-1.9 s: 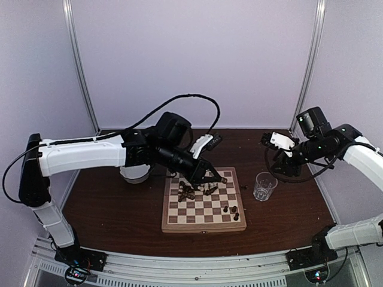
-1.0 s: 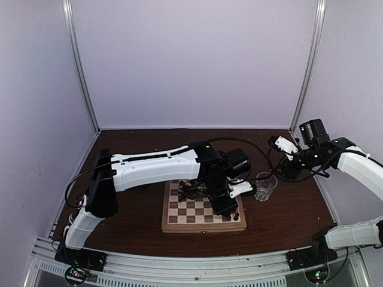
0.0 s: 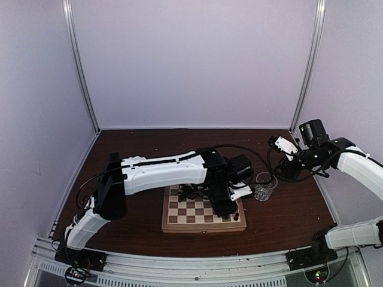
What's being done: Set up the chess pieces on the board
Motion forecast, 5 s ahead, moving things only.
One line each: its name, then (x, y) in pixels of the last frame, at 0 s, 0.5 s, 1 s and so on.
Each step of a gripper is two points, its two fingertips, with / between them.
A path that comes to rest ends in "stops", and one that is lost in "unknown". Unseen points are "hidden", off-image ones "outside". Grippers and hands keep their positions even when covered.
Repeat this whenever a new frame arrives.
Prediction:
left gripper: (224, 216)/(228, 215) (224, 217)/(229, 216) (220, 215)/(226, 213) (202, 203)/(208, 199) (186, 192)/(192, 187) (183, 190)/(189, 185) (181, 189)/(187, 183) (179, 188)/(185, 181) (181, 189)/(186, 182) stops
right gripper: (278, 173)/(284, 176) (278, 173)/(284, 176) (275, 173)/(281, 176) (259, 172)/(265, 174) (246, 172)/(252, 174) (245, 177)/(250, 179) (243, 183)/(249, 185) (242, 187)/(248, 188) stops

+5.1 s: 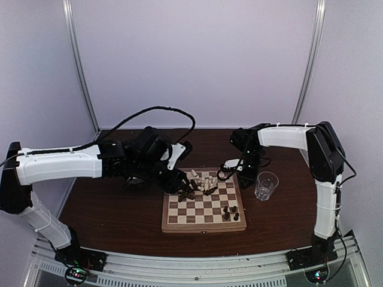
dark chess pawn: (244, 187) (244, 187) (245, 184) (246, 174) (238, 176) (234, 178) (229, 180) (221, 182) (216, 204) (213, 210) (214, 212)
left gripper: (183, 190)/(189, 184) (184, 191)/(190, 184) (187, 191)/(193, 184) (197, 190)/(202, 183) (219, 183)/(222, 178) (231, 179)/(233, 176) (227, 180)/(229, 178) (219, 182)/(222, 180) (215, 204)/(218, 202) (211, 210)/(215, 209) (212, 212)/(216, 211)
right gripper: (242, 187)/(247, 188) (243, 188)/(246, 189) (244, 184)/(247, 185) (245, 174)/(248, 175) (238, 176)/(240, 178) (235, 177)/(237, 181) (246, 174)/(249, 178) (266, 169)/(270, 173) (270, 167)/(274, 171) stops

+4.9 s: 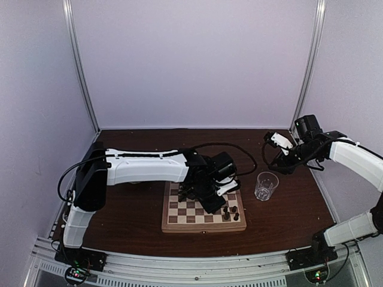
left gripper: (212, 212)/(215, 211) (213, 213)/(217, 212) (214, 213)/(218, 211) (214, 213)/(218, 211) (214, 213)/(218, 211) (214, 213)/(218, 211) (214, 213)/(218, 212) (210, 210)/(217, 208) (203, 195)/(211, 192) (184, 193)/(192, 189) (178, 192)/(184, 188)

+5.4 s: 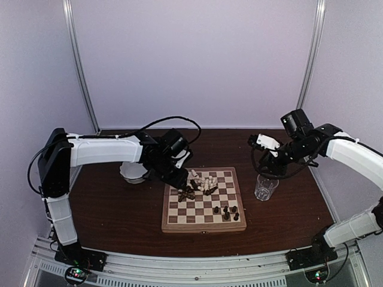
left gripper: (180, 189)/(186, 186) (175, 196)/(180, 191) (175, 197)/(180, 192) (175, 197)/(180, 192) (175, 197)/(180, 193) (175, 197)/(180, 193) (176, 197)/(181, 191) (188, 193)/(191, 188) (197, 191)/(199, 185) (201, 190)/(203, 185) (203, 189)/(205, 185)
right gripper: (259, 169)/(264, 173) (221, 185)/(225, 188) (212, 188)/(216, 191) (212, 190)/(215, 194) (213, 191)/(215, 195) (213, 193)/(215, 196) (213, 193)/(215, 195) (213, 188)/(215, 191) stops

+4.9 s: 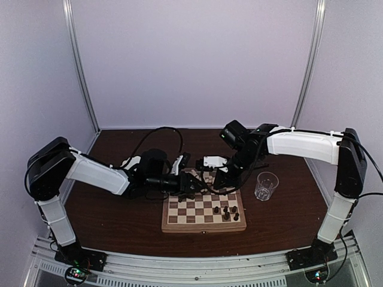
dark chess piece: (212, 188) (212, 188) (212, 190) (211, 192) (209, 187) (209, 167) (210, 160) (210, 158) (194, 164) (181, 163) (176, 166)
small dark chess piece: (208, 187) (209, 188) (210, 190) (213, 195) (215, 198) stops
left gripper: (203, 190)/(205, 185) (203, 189)/(205, 185) (204, 190)/(205, 187) (204, 191)/(205, 189) (204, 186)/(205, 183) (206, 168)/(207, 165) (207, 162)/(208, 159) (208, 160)/(208, 157) (192, 166)/(192, 163) (179, 164)/(180, 161) (175, 168)/(175, 165)
right gripper: (214, 187)/(215, 190) (214, 188)/(216, 190) (215, 189)/(217, 192) (215, 193)/(217, 196) (217, 187)/(220, 190) (215, 177)/(219, 180) (214, 170)/(217, 175) (215, 163)/(218, 168) (220, 180)/(223, 184) (223, 187)/(226, 191) (221, 189)/(225, 192)

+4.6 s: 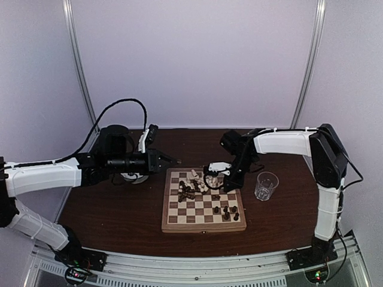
dark chess piece: (178, 162) (176, 168) (176, 173) (191, 197) (195, 210) (196, 216) (196, 216) (197, 215) (197, 215) (194, 215) (178, 217)
left gripper: (176, 163)/(177, 160) (174, 169)/(175, 166) (174, 174)/(176, 172) (189, 198)/(192, 196) (194, 211)/(197, 209) (194, 216)/(198, 215) (194, 217)/(198, 215) (195, 216)/(199, 214) (195, 215)/(199, 214) (192, 215)/(196, 213) (176, 217)/(180, 216)
right gripper: (223, 189)/(227, 192) (221, 189)/(224, 192) (222, 184)/(226, 187) (254, 166)/(259, 170) (256, 163)/(261, 167) (256, 164)/(261, 168) stops

